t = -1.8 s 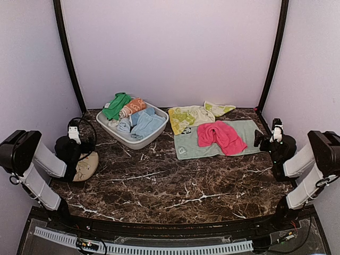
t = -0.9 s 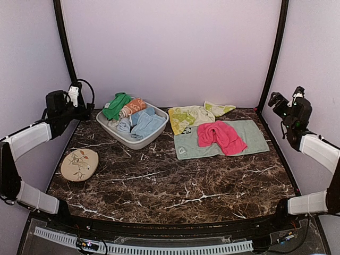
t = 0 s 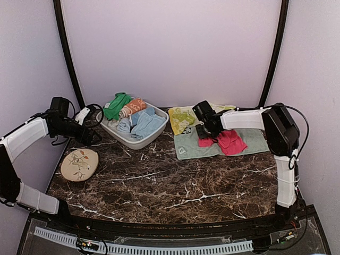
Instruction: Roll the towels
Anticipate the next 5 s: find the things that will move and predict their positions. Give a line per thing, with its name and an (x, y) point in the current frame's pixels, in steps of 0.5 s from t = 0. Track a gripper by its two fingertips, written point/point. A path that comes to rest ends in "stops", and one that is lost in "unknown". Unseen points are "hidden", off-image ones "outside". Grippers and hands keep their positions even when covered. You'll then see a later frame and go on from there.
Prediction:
pink towel: (222, 138) (214, 129) (206, 120) (199, 135) (192, 157) (188, 171) (189, 171) (190, 171) (194, 165) (193, 162) (189, 161)
robot's left gripper: (90, 132)/(101, 139) (90, 131)/(101, 138) (92, 128)/(102, 136) (96, 127)/(103, 135) (117, 137)/(122, 152) (136, 174)/(134, 190) (136, 177)/(135, 186) (135, 179)/(135, 179) (133, 157)/(133, 157) (118, 118)/(119, 119) (106, 134)/(106, 135)
robot's right gripper: (202, 132)/(210, 129) (211, 121)/(212, 121) (197, 78)/(197, 78) (179, 47)/(179, 47) (212, 129)/(213, 129) (230, 147)/(235, 147) (230, 144)/(241, 143) (210, 156)/(220, 154) (219, 137)/(219, 137) (249, 100)/(250, 100) (254, 116)/(254, 116)

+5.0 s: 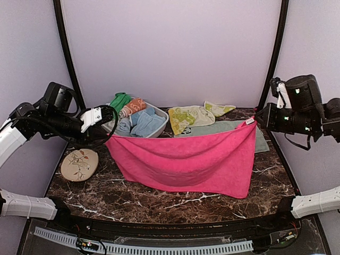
pink towel: (189, 160) (182, 176) (184, 156) (178, 165) (177, 184) (176, 181) stops
robot's left gripper: (107, 136)/(107, 136) (119, 148)/(119, 149) (105, 137)/(105, 138) (91, 146)/(91, 147) (107, 154)/(108, 154) (119, 152)/(119, 152) (117, 142)/(121, 151) (118, 160)/(118, 172) (118, 192)/(117, 200) (118, 195)/(118, 195) (117, 191)/(116, 197)
robot's right gripper: (253, 117)/(253, 117) (241, 145)/(241, 145) (254, 124)/(254, 124) (264, 122)/(264, 122) (245, 152)/(246, 153) (233, 152)/(233, 152) (224, 146)/(234, 147) (209, 161)/(222, 160) (210, 196)/(222, 193) (224, 202)/(235, 201) (223, 196)/(233, 195)

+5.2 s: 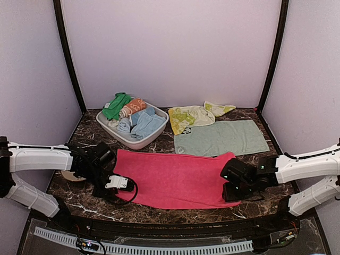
pink towel: (176, 180) (176, 180) (176, 181) (173, 183) (171, 182) (170, 180) stops
robot's left gripper: (117, 193)/(116, 199) (118, 194)/(118, 194) (114, 191)/(114, 192) (112, 192)/(110, 201) (116, 192)/(114, 200) (115, 207)/(114, 210) (115, 203)/(114, 207) (116, 203)/(113, 208) (117, 202)/(115, 207) (116, 204)/(114, 209) (118, 201)/(116, 206)
robot's right gripper: (222, 196)/(233, 195) (224, 197)/(235, 196) (230, 199)/(241, 198) (230, 197)/(234, 197) (227, 182)/(228, 182) (227, 178)/(227, 178) (226, 176)/(226, 176) stops

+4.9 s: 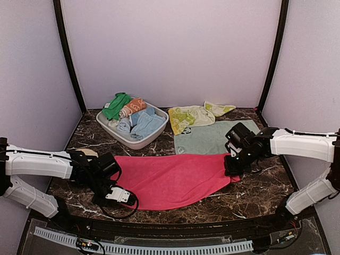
pink towel: (169, 179) (169, 179) (169, 179) (169, 188) (168, 188) (166, 182) stops
robot's left gripper: (117, 201)/(115, 207) (118, 201)/(116, 207) (117, 198)/(117, 199) (105, 205)/(105, 205) (106, 198)/(105, 199) (116, 175)/(116, 176) (113, 168)/(113, 173) (113, 169)/(114, 176) (111, 174)/(111, 179) (112, 176)/(113, 184) (118, 172)/(118, 179)
robot's right gripper: (226, 174)/(226, 174) (226, 174)/(226, 174) (227, 173)/(227, 173) (228, 197)/(228, 197) (230, 194)/(231, 194) (224, 173)/(224, 173) (219, 163)/(230, 164) (230, 172)/(242, 172) (224, 170)/(235, 170) (221, 165)/(232, 163) (221, 167)/(232, 165)

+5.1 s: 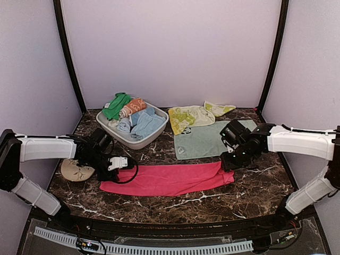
robot's left gripper: (118, 173)/(118, 180) (119, 174)/(120, 179) (119, 172)/(120, 178) (120, 172)/(120, 173) (114, 168)/(114, 170) (115, 168)/(115, 173) (116, 168)/(116, 168) (115, 163)/(115, 164) (109, 163)/(109, 164) (102, 183)/(101, 188) (108, 159)/(109, 165)
robot's right gripper: (221, 168)/(232, 165) (222, 168)/(232, 166) (221, 167)/(234, 163) (217, 168)/(227, 164) (216, 167)/(223, 163) (215, 167)/(224, 163) (215, 167)/(224, 164) (217, 167)/(225, 162) (217, 167)/(217, 167) (222, 175)/(230, 172) (220, 158)/(229, 156)

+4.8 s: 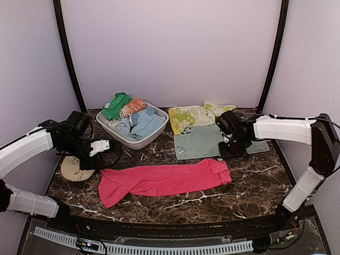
pink towel: (162, 180) (162, 180) (162, 180) (163, 179) (165, 178) (169, 176) (175, 173) (183, 172) (188, 173) stops
robot's left gripper: (104, 162)/(104, 169) (111, 166)/(111, 172) (111, 173)/(112, 175) (111, 158)/(113, 163) (117, 157)/(119, 163) (118, 160)/(119, 163) (116, 153)/(116, 153) (100, 125)/(102, 130) (131, 156)/(133, 162) (141, 158)/(143, 165) (142, 154)/(145, 164)
robot's right gripper: (222, 157)/(230, 156) (218, 158)/(228, 156) (220, 161)/(221, 161) (226, 147)/(226, 147) (229, 163)/(229, 163) (229, 161)/(229, 161) (229, 151)/(230, 151) (238, 122)/(239, 122) (235, 160)/(235, 160) stops

